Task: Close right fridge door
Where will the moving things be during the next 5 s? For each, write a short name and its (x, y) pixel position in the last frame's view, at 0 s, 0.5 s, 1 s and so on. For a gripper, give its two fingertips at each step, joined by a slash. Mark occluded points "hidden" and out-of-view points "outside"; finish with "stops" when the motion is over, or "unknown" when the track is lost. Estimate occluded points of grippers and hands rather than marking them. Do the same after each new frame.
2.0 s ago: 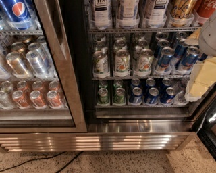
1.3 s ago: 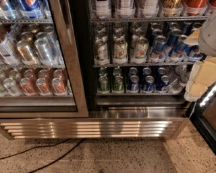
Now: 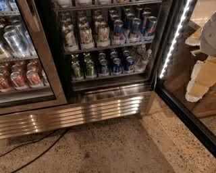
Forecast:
glass fridge door with steel frame: (192, 69) (176, 61) (160, 52) (129, 52) (97, 52) (76, 54) (77, 57) (77, 61) stops
robot gripper: (186, 42)/(188, 100) (185, 42)/(187, 100) (185, 42)/(187, 100) (185, 42)/(187, 99) (185, 42)/(187, 99) (185, 42)/(187, 99) (185, 42)/(187, 99) (185, 42)/(187, 98) (184, 49)/(185, 92) (182, 59)/(183, 82) (180, 70)/(182, 72)

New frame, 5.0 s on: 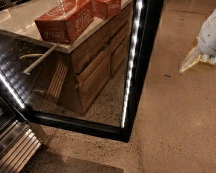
glass fridge door with steel frame: (78, 63) (78, 63) (78, 63) (78, 63) (87, 63) (102, 64) (116, 64) (101, 64) (86, 64) (118, 54) (129, 53)
robot gripper: (180, 70)/(182, 72) (178, 69)/(181, 72) (170, 68)/(174, 71) (156, 66)/(159, 69) outside outside outside outside (142, 65)/(146, 67) stops

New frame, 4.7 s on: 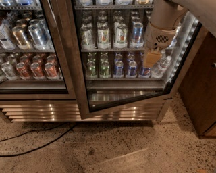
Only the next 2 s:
glass fridge door with steel frame: (128, 51) (130, 54) (130, 57) (124, 57) (111, 57)

